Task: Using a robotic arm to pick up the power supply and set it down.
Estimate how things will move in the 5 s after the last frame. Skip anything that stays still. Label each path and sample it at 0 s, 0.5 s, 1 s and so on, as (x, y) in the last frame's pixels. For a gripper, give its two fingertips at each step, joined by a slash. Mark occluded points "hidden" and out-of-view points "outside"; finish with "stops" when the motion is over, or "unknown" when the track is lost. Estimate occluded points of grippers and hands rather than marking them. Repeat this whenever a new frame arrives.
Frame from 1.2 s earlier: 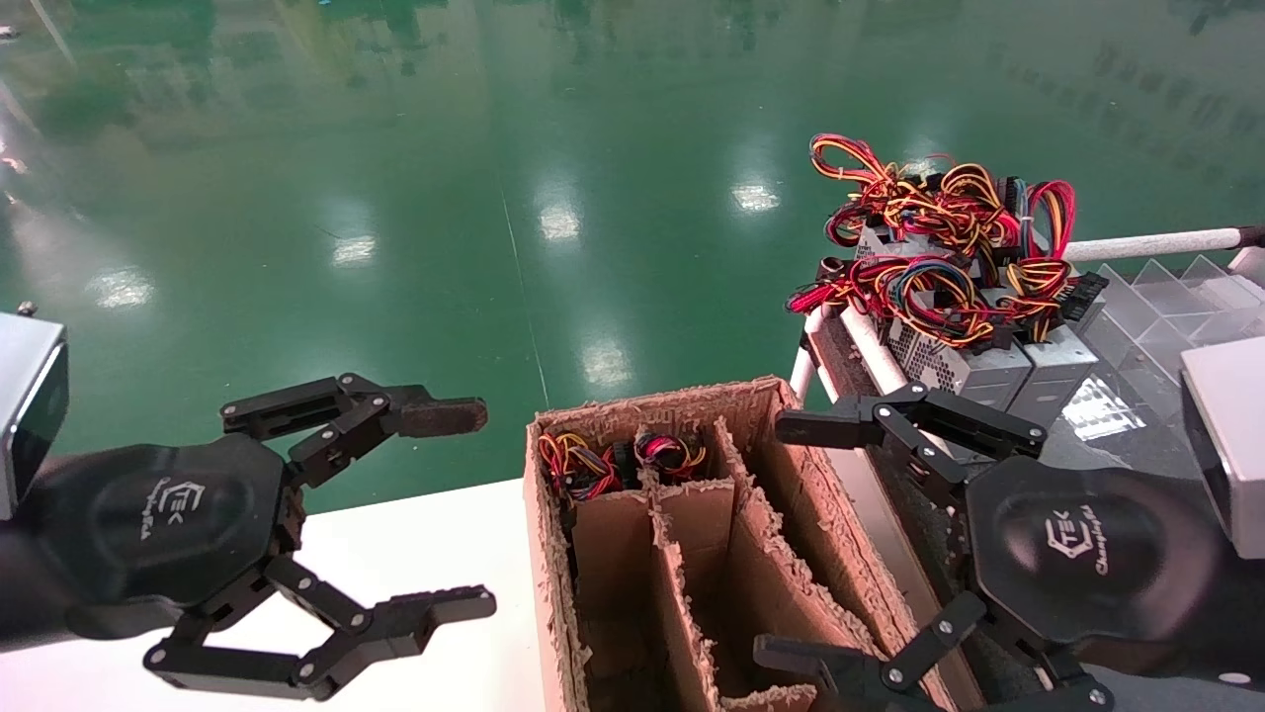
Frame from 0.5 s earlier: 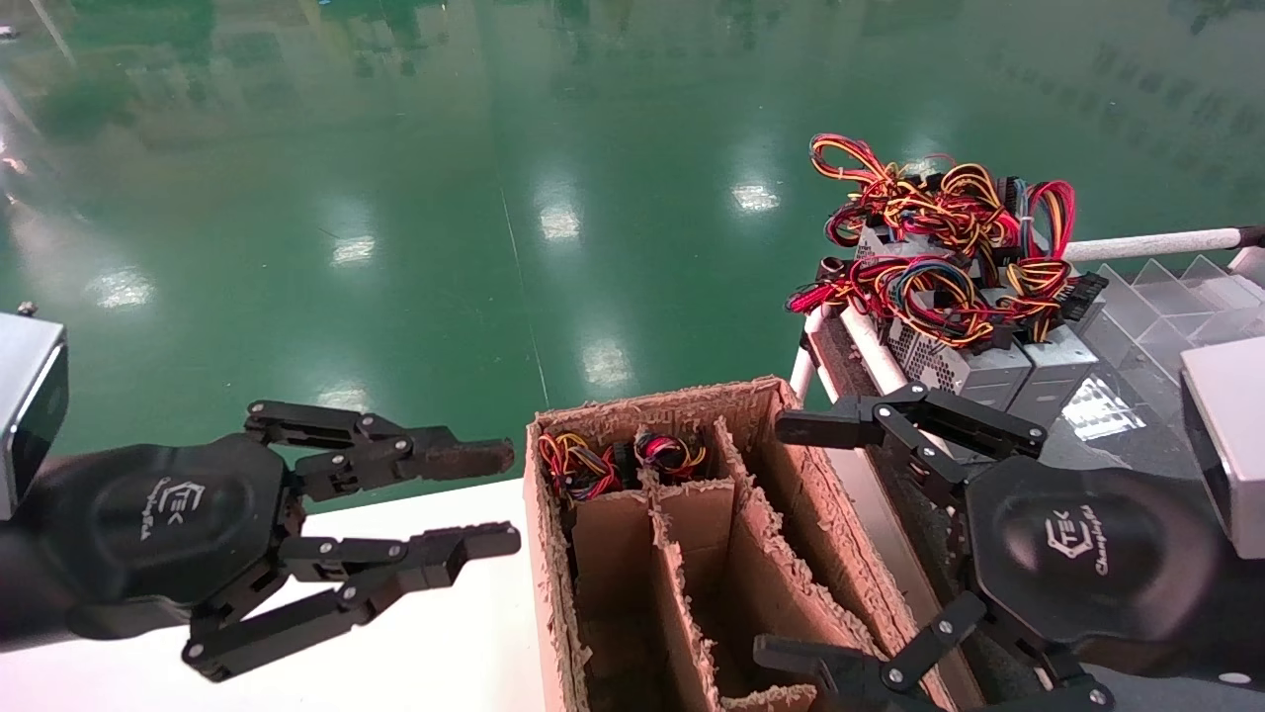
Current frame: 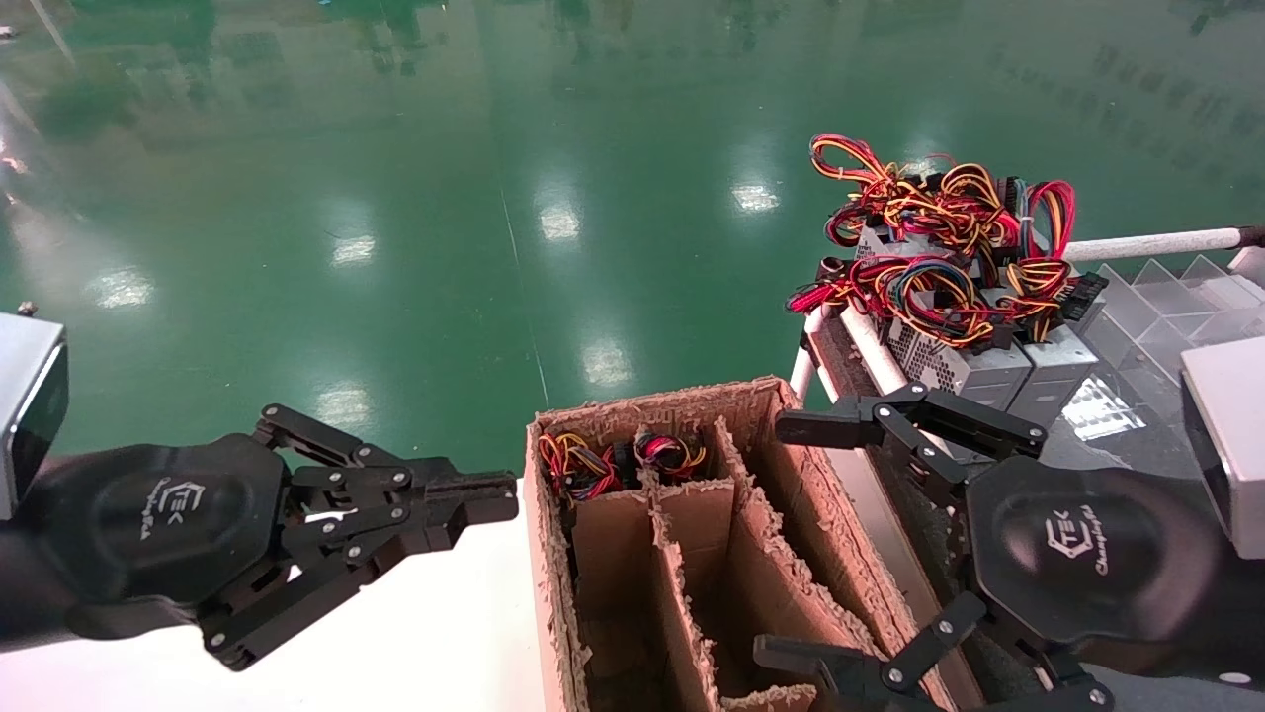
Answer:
gray power supply with colored cables: (670, 504) (670, 504) (670, 504) (670, 504) (670, 504) (670, 504) (670, 504) (677, 490) (702, 426) (801, 322) (945, 210)
robot's left gripper: (518, 514)/(518, 479) (519, 502)/(519, 489) (517, 521)/(516, 472) (503, 569)/(503, 435) (481, 607)/(484, 411) (475, 617)/(479, 405) stops
robot's right gripper: (763, 647)/(774, 468) (763, 647)/(774, 468) (749, 561)/(775, 427) (692, 479)/(731, 402) (661, 480)/(697, 417) (659, 474)/(683, 431) (656, 461)/(666, 444) (658, 434)/(664, 425) (691, 338)/(697, 328) (812, 144)/(821, 135) outside

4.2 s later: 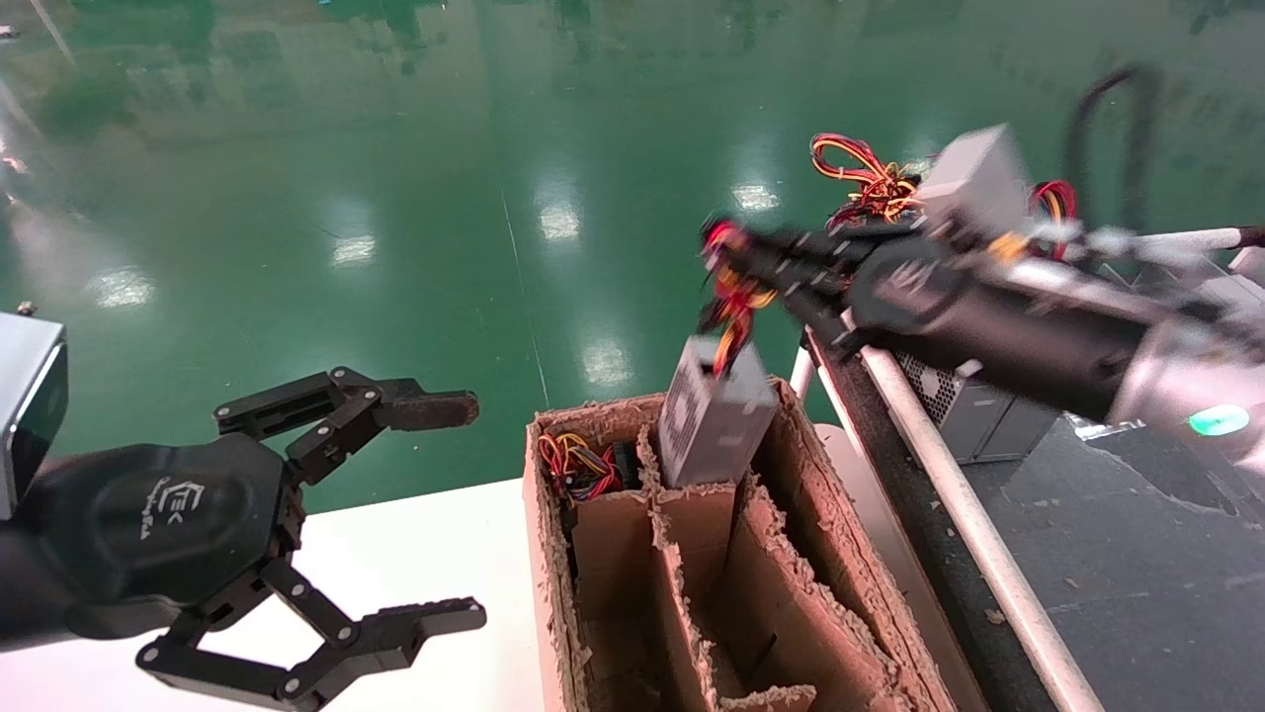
gray power supply with colored cables: (715, 390) (859, 278) (1002, 165) (1148, 149) (1224, 249) (1203, 352) (1146, 371) (1108, 362) (1093, 364) stops
robot's right gripper: (727, 274)/(734, 265) (885, 47)/(895, 38) outside outside outside outside (1218, 216)/(1228, 210) (1139, 212)/(1149, 206) (1113, 228)/(1126, 220) (1113, 237)/(1147, 216) (1128, 212)/(1195, 168)

